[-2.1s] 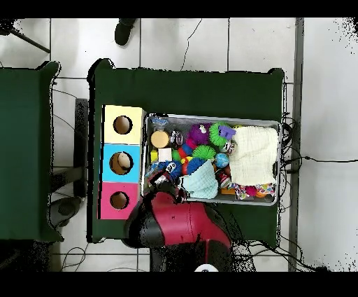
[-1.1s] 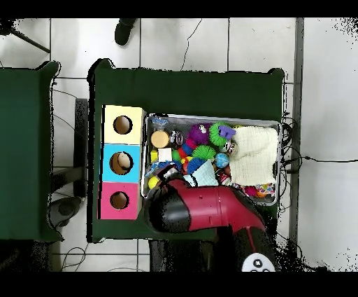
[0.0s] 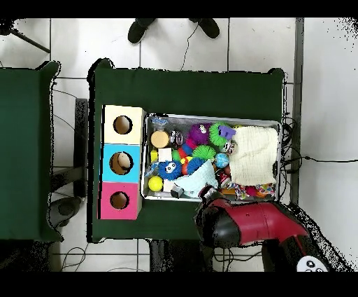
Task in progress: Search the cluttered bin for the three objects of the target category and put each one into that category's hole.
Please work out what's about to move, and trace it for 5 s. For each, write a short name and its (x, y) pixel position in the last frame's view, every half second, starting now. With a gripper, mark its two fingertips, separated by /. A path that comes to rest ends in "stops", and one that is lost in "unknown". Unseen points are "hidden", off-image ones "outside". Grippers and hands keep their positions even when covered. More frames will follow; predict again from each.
gripper: (214, 185)/(222, 193) (204, 181)/(213, 189) (165, 183)/(175, 190) (151, 182)/(161, 189) (184, 164)/(192, 173) (213, 149)/(219, 158) (227, 136)/(234, 145) (240, 130)/(247, 139) (261, 137)/(268, 145) (259, 138)/(266, 146) (239, 138)/(247, 144)

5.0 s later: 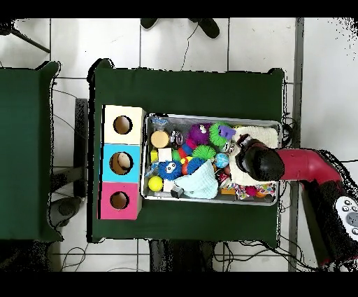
gripper: (244, 138)/(252, 145) (231, 137)/(239, 143) (234, 137)/(242, 142) (236, 137)/(244, 143) (245, 145)/(252, 152) (250, 150)/(250, 150) (250, 150)/(250, 150) (246, 150)/(246, 150) (242, 147)/(242, 147) stops

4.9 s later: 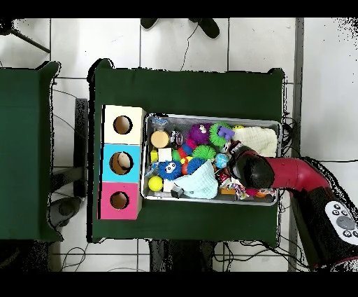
cream cloth: (253, 156) (253, 156) (253, 156) (253, 156) (253, 155) (253, 153) (252, 152) (252, 151) (251, 151) (248, 150) (242, 150)
gripper: (240, 147)/(240, 147) (241, 147)/(246, 152) (244, 150)/(250, 158) (242, 148)/(249, 155) (243, 145)/(249, 152) (242, 142)/(248, 149) (243, 143)/(245, 144) (244, 143)/(244, 144) (243, 144)/(244, 145) (241, 145)/(242, 146) (239, 148)/(240, 149)

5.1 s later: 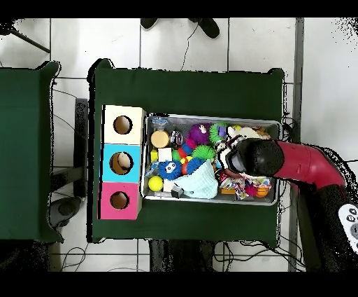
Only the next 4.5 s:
cream cloth: (241, 150) (224, 149) (202, 154) (190, 157) (190, 149) (194, 140) (197, 133) (198, 130) (200, 129) (200, 125)
gripper: (238, 149)/(239, 150) (223, 146)/(224, 148) (204, 155)/(206, 156) (197, 155)/(198, 156) (199, 145)/(201, 146) (202, 135)/(204, 137) (207, 130)/(208, 131) (208, 127)/(210, 129) (210, 124)/(212, 126) (209, 124)/(210, 126)

